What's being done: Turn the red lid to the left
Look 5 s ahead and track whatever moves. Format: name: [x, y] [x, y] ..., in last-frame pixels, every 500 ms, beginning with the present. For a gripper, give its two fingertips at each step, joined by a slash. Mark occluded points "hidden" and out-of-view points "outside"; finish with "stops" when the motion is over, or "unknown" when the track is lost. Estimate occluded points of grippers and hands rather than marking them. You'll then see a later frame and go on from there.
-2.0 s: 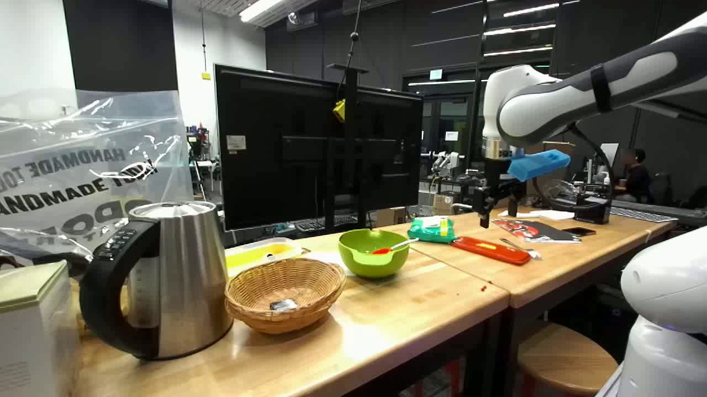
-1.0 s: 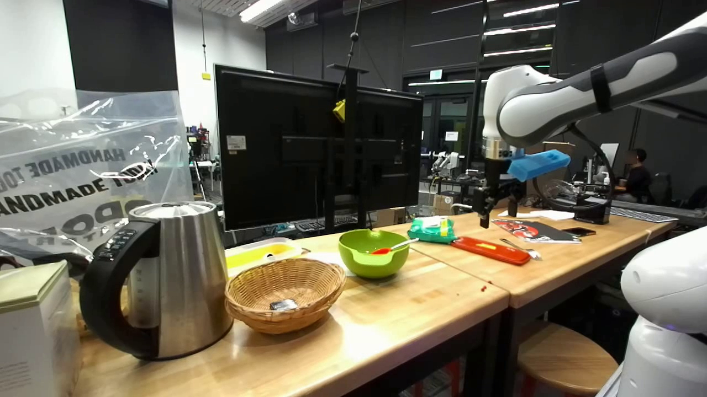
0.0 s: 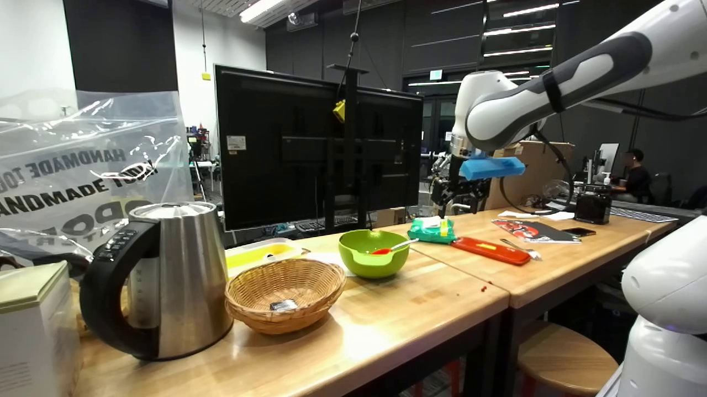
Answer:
gripper: [470, 211]/[442, 216] [468, 216]/[437, 214] [469, 223]/[437, 215] [469, 235]/[438, 225] [466, 252]/[450, 246] [463, 255]/[462, 255] [472, 256]/[472, 256] [484, 261]/[484, 261] [491, 264]/[490, 264] [499, 257]/[499, 257] [514, 254]/[514, 254]

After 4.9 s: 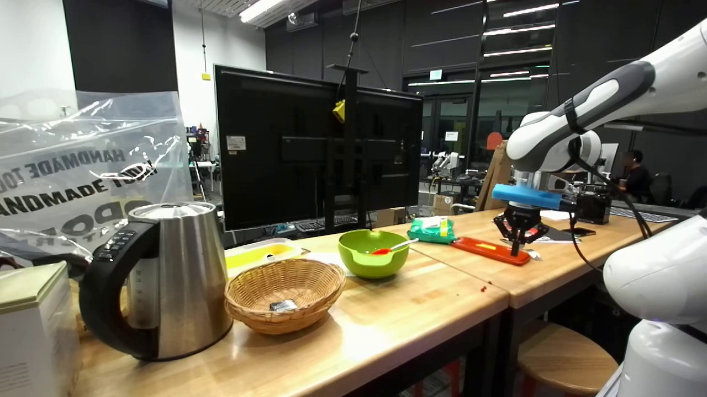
gripper: [513, 254]/[513, 254] [515, 255]/[515, 255] [516, 254]/[509, 253] [501, 254]/[472, 249] [518, 245]/[478, 242] [521, 242]/[481, 239] [517, 241]/[479, 237] [517, 245]/[487, 240] [511, 253]/[502, 251] [518, 256]/[518, 256] [513, 259]/[512, 259]

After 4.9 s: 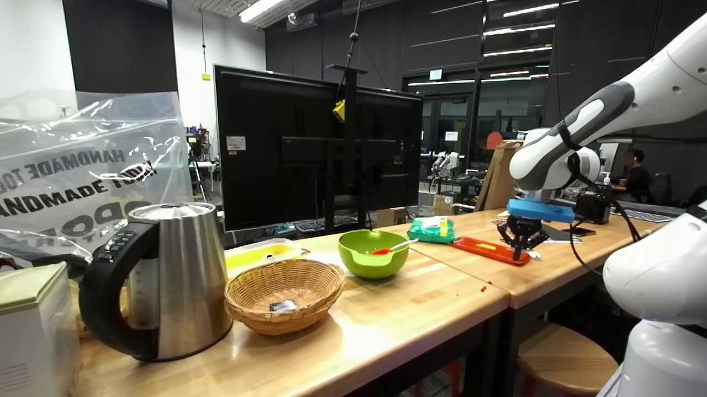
gripper: [515, 258]/[515, 258] [512, 264]/[511, 263] [520, 265]/[520, 265] [526, 257]/[526, 257] [521, 258]/[521, 258] [515, 251]/[514, 250] [502, 250]/[502, 250] [500, 256]/[499, 256] [506, 258]/[506, 258] [504, 252]/[504, 251] [499, 252]/[498, 252]

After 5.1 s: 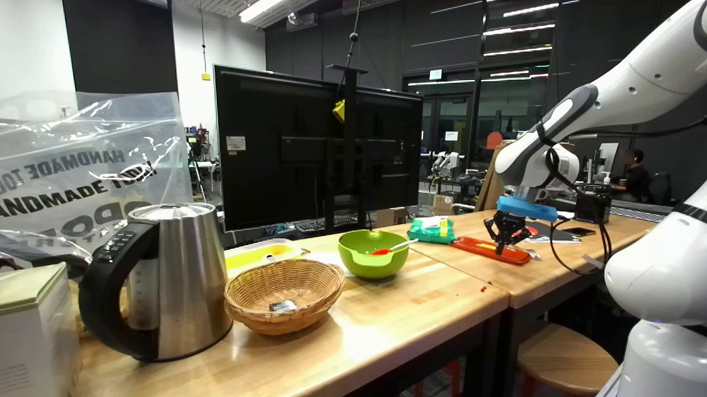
gripper: [497, 253]/[497, 253] [500, 260]/[499, 260] [505, 259]/[505, 259] [508, 253]/[507, 253] [506, 248]/[506, 248] [502, 248]/[501, 248] [500, 261]/[500, 261] [506, 261]/[506, 261] [510, 256]/[510, 256] [509, 244]/[509, 244] [504, 247]/[504, 247]

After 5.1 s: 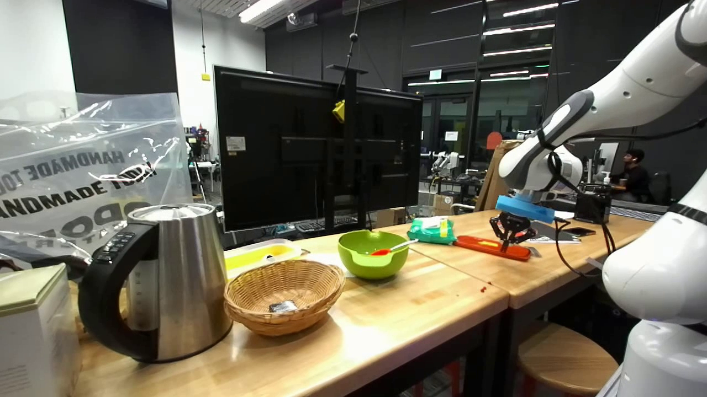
gripper: [503, 250]/[503, 250] [507, 254]/[507, 253] [508, 246]/[508, 246] [506, 250]/[506, 249] [512, 256]/[511, 256] [521, 258]/[521, 258] [522, 259]/[522, 259] [519, 256]/[518, 256] [514, 255]/[514, 255] [515, 254]/[515, 254] [519, 250]/[519, 249]

